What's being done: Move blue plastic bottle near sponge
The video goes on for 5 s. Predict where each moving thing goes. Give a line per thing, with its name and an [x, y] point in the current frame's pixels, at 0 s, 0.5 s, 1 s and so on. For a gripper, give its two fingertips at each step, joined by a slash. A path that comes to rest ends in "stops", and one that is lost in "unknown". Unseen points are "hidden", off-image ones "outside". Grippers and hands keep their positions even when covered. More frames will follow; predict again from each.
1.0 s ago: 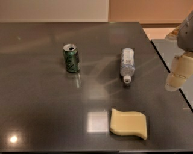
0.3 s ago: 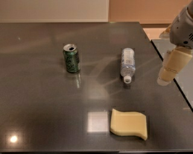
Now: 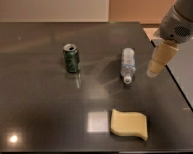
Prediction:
blue plastic bottle: [128, 64] [128, 64] [128, 64] [128, 64] [128, 64] [128, 64] [128, 64] [128, 64] [128, 64] [127, 66] [126, 69]
robot gripper: [150, 75]/[155, 35] [136, 66]/[154, 36] [123, 62]/[150, 38] [117, 61]/[153, 44] [115, 62]/[151, 50] [112, 63]/[149, 54] [115, 65]/[142, 58] [119, 65]/[137, 61] [122, 65]/[135, 60] [120, 68]/[134, 62] [119, 71]/[133, 64]

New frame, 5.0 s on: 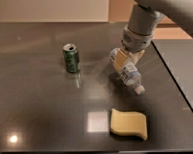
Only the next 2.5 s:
blue plastic bottle: [126, 69] [126, 75] [127, 81] [128, 85] [128, 89] [127, 91]
robot gripper: [119, 71]/[133, 64] [118, 77]/[132, 71] [118, 83]/[133, 75] [120, 87]/[135, 79] [116, 89]/[140, 79] [112, 89]/[144, 78]

